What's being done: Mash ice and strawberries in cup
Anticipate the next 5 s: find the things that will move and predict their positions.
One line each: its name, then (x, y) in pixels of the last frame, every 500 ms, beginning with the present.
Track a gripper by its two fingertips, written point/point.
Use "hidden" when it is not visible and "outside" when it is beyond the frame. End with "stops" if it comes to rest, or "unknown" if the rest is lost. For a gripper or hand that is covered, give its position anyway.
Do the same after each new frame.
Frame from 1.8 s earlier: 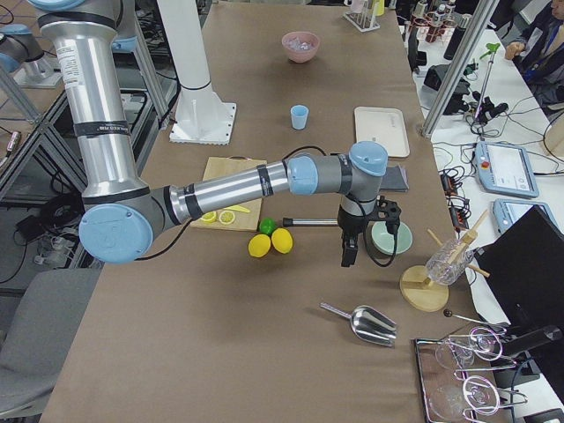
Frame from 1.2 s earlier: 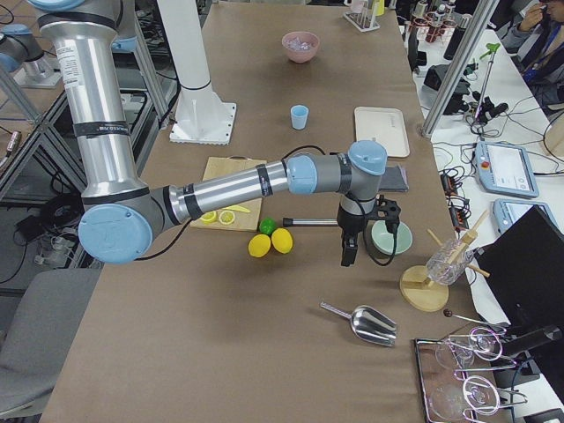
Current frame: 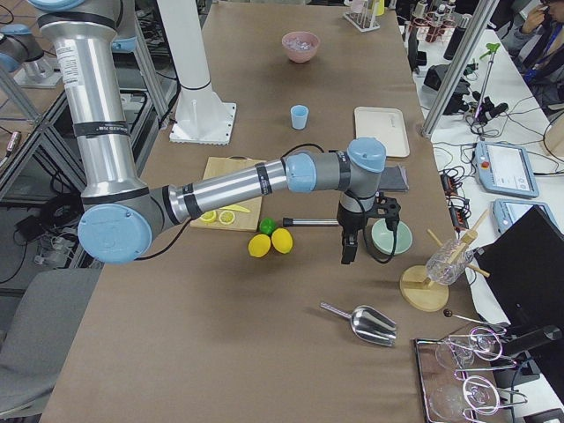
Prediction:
robot's left gripper: outside/(351, 4) outside/(350, 4) outside outside/(350, 5) (349, 20)/(342, 28) (340, 33)/(329, 38) (328, 35)/(316, 39) (320, 40)/(307, 42) (313, 43)/(300, 44) (309, 44)/(296, 44) (307, 47)/(294, 47)
robot's right gripper: (345, 238)/(345, 263) (346, 235)/(347, 260) (345, 234)/(345, 259) (340, 237)/(339, 262) (336, 241)/(334, 266) (339, 238)/(334, 263) (337, 234)/(331, 259) (337, 233)/(331, 257) stops

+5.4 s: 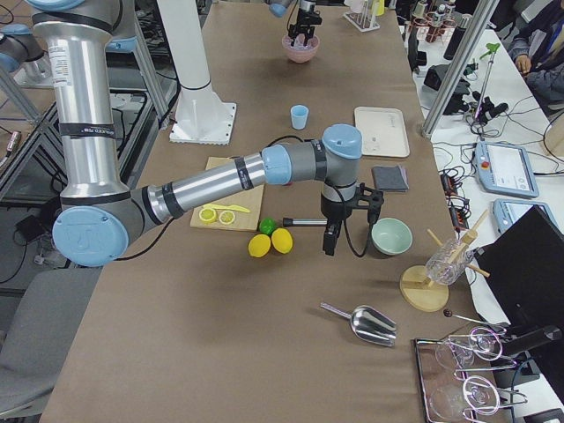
clear ice cube: (302, 46) (302, 47) (303, 47) (310, 45) (315, 48) (320, 52) (319, 62) (311, 79) (303, 95) (298, 102) hidden
robot's left gripper: (305, 49)/(293, 49) (301, 51)/(296, 51) (304, 51)/(300, 51) (313, 46)/(309, 46) (318, 44)/(314, 44) (326, 48)/(322, 48) (322, 62)/(318, 62) (314, 81)/(310, 81) (303, 99)/(299, 99) (299, 105)/(295, 105) (300, 107)/(296, 107)

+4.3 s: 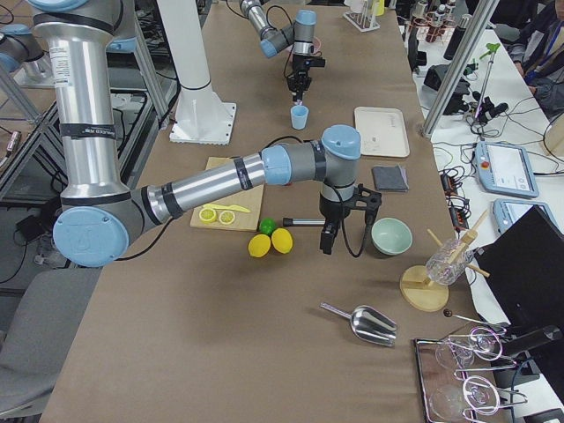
robot's left gripper: (300, 104)/(296, 104) (300, 106)/(295, 106) (301, 108)/(296, 108) (311, 98)/(298, 99) (328, 74)/(315, 74) (339, 49)/(326, 49) (334, 39)/(321, 38) (324, 38)/(310, 38) (315, 40)/(303, 39) (308, 44)/(296, 43) (304, 48)/(292, 46)
robot's right gripper: (336, 229)/(328, 253) (336, 230)/(327, 254) (336, 230)/(327, 254) (337, 228)/(329, 252) (336, 226)/(328, 250) (334, 224)/(326, 247) (332, 220)/(324, 243) (333, 216)/(326, 239) (334, 218)/(327, 240) stops

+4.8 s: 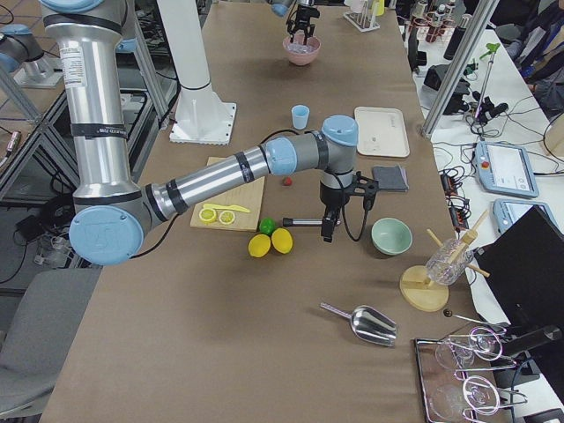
clear ice cube: (297, 46) (297, 46) (297, 46) (302, 46) (310, 47) (318, 48) (322, 52) (317, 67) (312, 82) (308, 93) (304, 99)
robot's left gripper: (305, 47)/(293, 45) (302, 49)/(291, 47) (299, 51)/(293, 50) (300, 53)/(297, 52) (312, 52)/(308, 51) (322, 49)/(318, 48) (324, 55)/(321, 54) (320, 71)/(317, 70) (314, 87)/(310, 87) (305, 102)/(301, 102) (299, 108)/(296, 108)

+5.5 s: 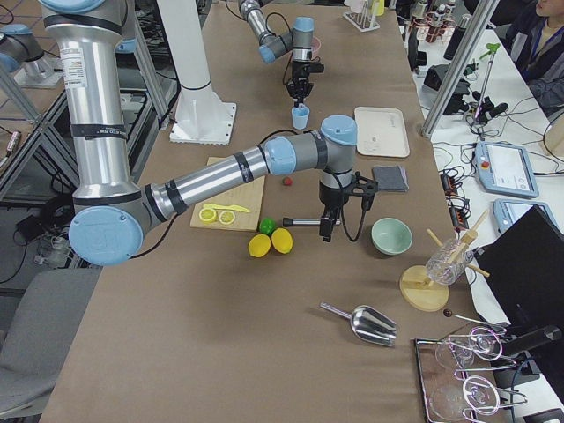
robot's left gripper: (301, 110)/(297, 110) (310, 104)/(297, 105) (323, 85)/(309, 85) (332, 66)/(318, 65) (334, 49)/(319, 48) (329, 42)/(314, 42) (322, 40)/(308, 40) (317, 40)/(303, 39) (314, 42)/(300, 42) (311, 45)/(298, 45) (311, 47)/(297, 48)

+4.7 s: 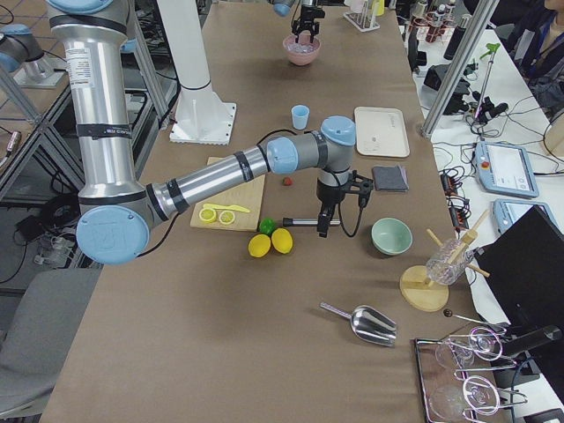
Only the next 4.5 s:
clear ice cube: (304, 47) (304, 47) (304, 47) (303, 47) (304, 46) (314, 44) (320, 47) (317, 58) (306, 75) (295, 92)
robot's left gripper: (311, 46)/(298, 46) (310, 48)/(298, 48) (306, 51)/(302, 51) (305, 50)/(302, 50) (309, 47)/(305, 47) (320, 45)/(316, 45) (326, 46)/(323, 45) (322, 56)/(319, 55) (312, 74)/(309, 73) (296, 95)/(293, 95)

